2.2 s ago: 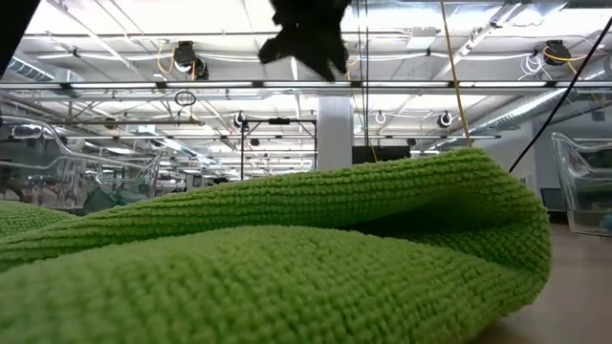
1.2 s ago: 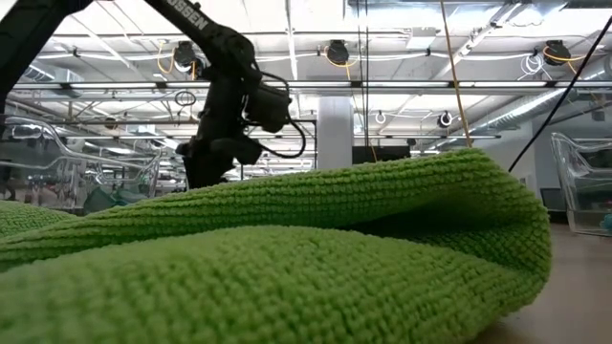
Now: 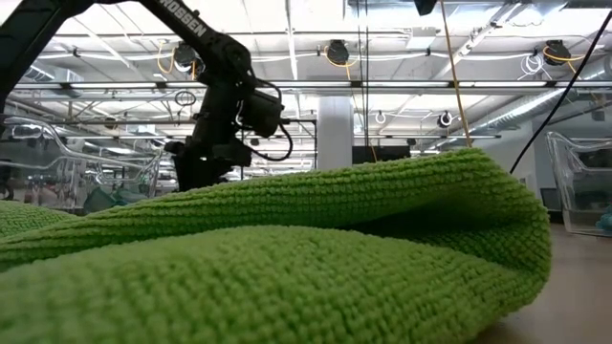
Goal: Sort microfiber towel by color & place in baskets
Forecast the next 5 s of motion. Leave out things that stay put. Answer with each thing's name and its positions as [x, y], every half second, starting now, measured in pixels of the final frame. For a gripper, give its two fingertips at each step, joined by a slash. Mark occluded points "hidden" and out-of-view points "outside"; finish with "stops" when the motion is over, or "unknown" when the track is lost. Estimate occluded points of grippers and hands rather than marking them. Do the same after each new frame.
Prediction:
grey-blue towel with teal edge: [115, 203] [119, 202] [122, 201] [241, 159] [359, 117] [410, 99] [417, 98] [423, 96] [404, 84] [377, 75] [364, 83]
robot's left gripper: [184, 198]/[197, 202] [169, 222]/[183, 226] [188, 224]/[189, 224] [284, 142]/[284, 142] [366, 20]/[367, 17] outside outside outside outside outside outside
robot's right gripper: outside outside outside outside outside/[408, 14] [431, 69]/[436, 72] [416, 72]/[414, 78] [427, 132]/[425, 133] [452, 91]/[452, 91] outside outside

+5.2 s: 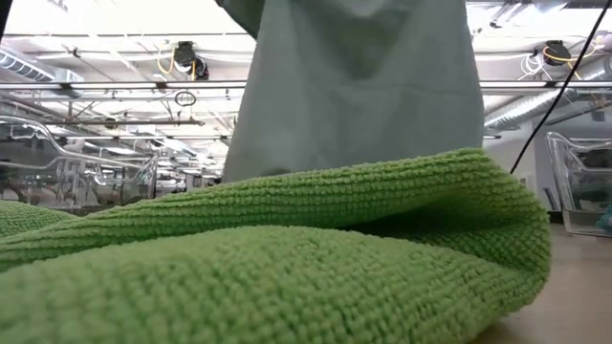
grey-blue towel with teal edge: [359, 86] [341, 89] [379, 140] hidden hidden hidden hidden hidden hidden hidden hidden
robot's left gripper: outside outside [276, 107]/[281, 101] [291, 146]/[295, 142] [317, 153]/[318, 150] [319, 225]/[318, 227] [313, 209]/[310, 216] [326, 213]/[317, 228] [317, 213]/[314, 219] [340, 206]/[336, 210] [326, 219]/[327, 222]
robot's right gripper: outside outside [414, 60]/[414, 60] [398, 172]/[398, 172] [398, 177]/[398, 177] [402, 179]/[402, 179] [404, 180]/[404, 180] [399, 178]/[399, 178] stops

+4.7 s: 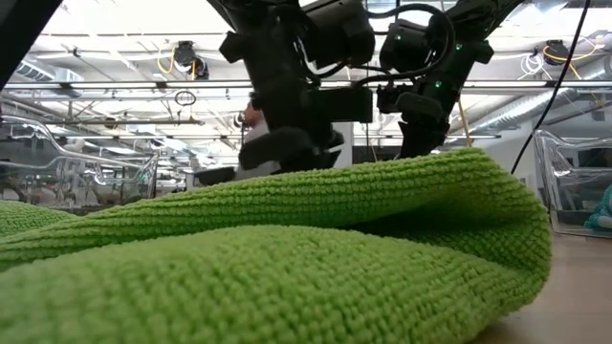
grey-blue towel with teal edge: hidden hidden hidden hidden hidden [325, 180] [322, 165] [326, 168] [359, 182] stops
robot's left gripper: [333, 214]/[330, 218] [318, 226]/[321, 228] [327, 206]/[332, 206] [349, 221]/[356, 221] [332, 240]/[336, 241] [304, 190]/[305, 190] [307, 92]/[308, 92] [294, 133]/[294, 132] [296, 178]/[304, 175] [292, 177]/[298, 175] [275, 163]/[279, 162]
robot's right gripper: [397, 177]/[397, 177] [393, 175]/[393, 175] [398, 176]/[398, 176] [400, 176]/[400, 176] [400, 176]/[400, 176] [399, 154]/[399, 154] [389, 83]/[389, 83] [385, 101]/[385, 101] [404, 152]/[404, 152] stops

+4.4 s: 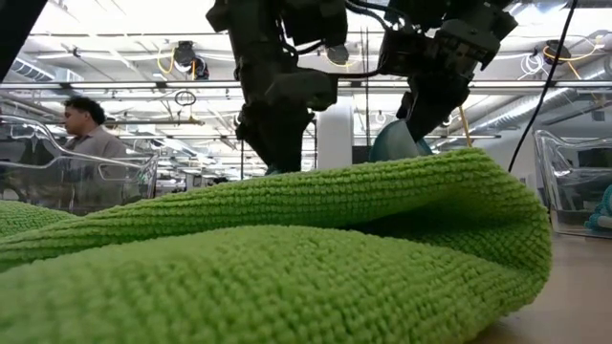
robot's left gripper: [290, 183]/[297, 181] [282, 163]/[286, 162] [236, 163]/[238, 160] [248, 198]/[253, 197] [256, 178]/[258, 173] [262, 164]/[260, 166] [254, 190]/[253, 193] [262, 195]/[263, 198] [274, 190]/[267, 203] [271, 219]/[269, 224] [258, 185]/[258, 186]

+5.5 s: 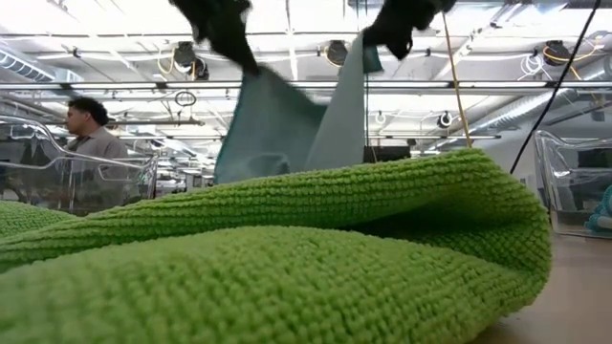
grey-blue towel with teal edge: [296, 143] [344, 90] [369, 60] [359, 66] [349, 72] [310, 107] [286, 134] [313, 120] [356, 80] [287, 148] [301, 162]
robot's left gripper: [261, 71]/[261, 71] outside outside outside outside outside [223, 55]/[223, 55] outside outside [216, 71]/[216, 71] [229, 101]/[229, 100]
robot's right gripper: [356, 48]/[356, 48] outside outside [380, 20]/[380, 20] outside outside [363, 106]/[363, 106] [371, 3]/[371, 3] outside [381, 119]/[381, 119] [387, 146]/[387, 146]

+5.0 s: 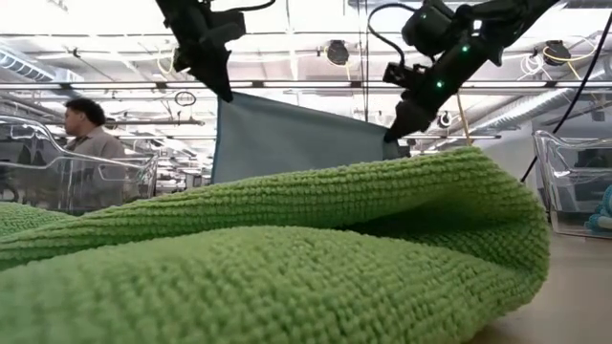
grey-blue towel with teal edge: [301, 162] [304, 172] [314, 172] [323, 172] [321, 184] [320, 188] [320, 189] [320, 195] [325, 193] [313, 204] [306, 210]
robot's left gripper: [229, 101]/[229, 100] [228, 116]/[229, 115] [219, 177]/[219, 177] [212, 133]/[212, 133] [203, 169]/[203, 169] [182, 172]/[181, 172] [196, 166]/[196, 166] [202, 166]/[202, 166] [210, 163]/[210, 163] [192, 185]/[189, 186] [248, 129]/[249, 123]
robot's right gripper: [387, 146]/[387, 146] [410, 171]/[410, 171] [449, 182]/[449, 182] [441, 152]/[441, 152] [444, 151]/[444, 151] [446, 185]/[445, 186] [455, 182]/[455, 182] [439, 171]/[439, 171] [466, 182]/[466, 182] [476, 181]/[469, 186] [419, 143]/[415, 152]

